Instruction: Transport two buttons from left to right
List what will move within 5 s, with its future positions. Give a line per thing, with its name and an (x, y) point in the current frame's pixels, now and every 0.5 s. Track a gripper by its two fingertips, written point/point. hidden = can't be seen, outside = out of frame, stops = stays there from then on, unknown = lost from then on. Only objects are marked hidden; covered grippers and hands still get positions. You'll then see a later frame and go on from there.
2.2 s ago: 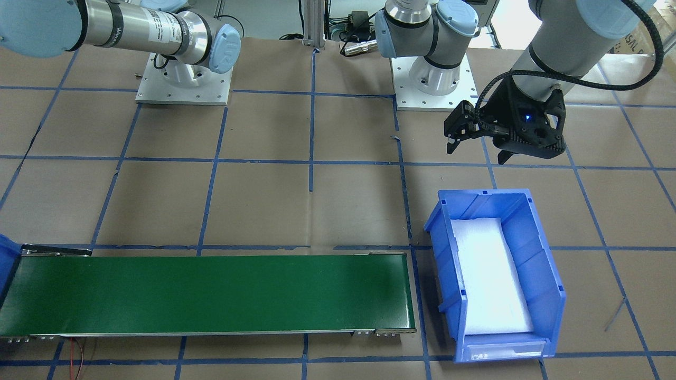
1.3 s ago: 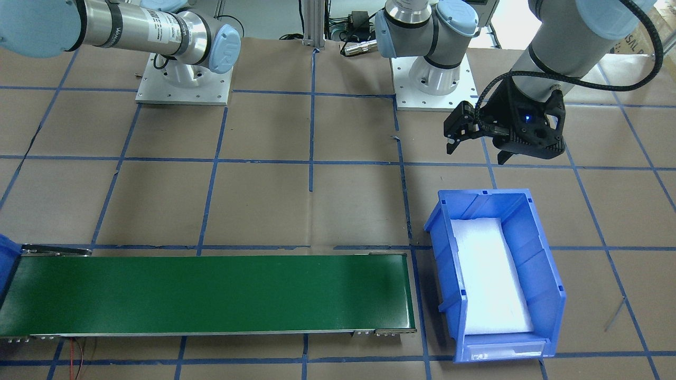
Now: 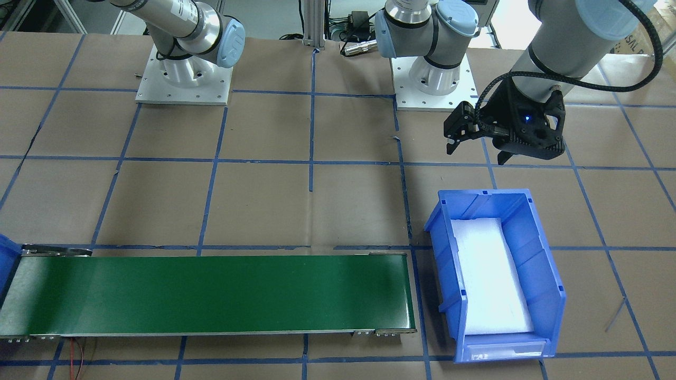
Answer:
robot's left gripper: (496, 161)/(450, 151) (496, 161)/(450, 151) (497, 162)/(450, 152) (497, 162)/(450, 152) (497, 162)/(450, 152) (497, 162)/(450, 152) (495, 157)/(449, 151) (477, 145)/(431, 144) (473, 147)/(427, 147) (473, 150)/(427, 150) (473, 153)/(427, 153)
robot's right gripper: outside (11, 237)/outside (97, 201)/(22, 224) (148, 172)/(79, 181) (180, 152)/(120, 159) (179, 139)/(121, 143) (169, 143)/(110, 143) (162, 137)/(102, 135) (168, 135)/(108, 135) stops

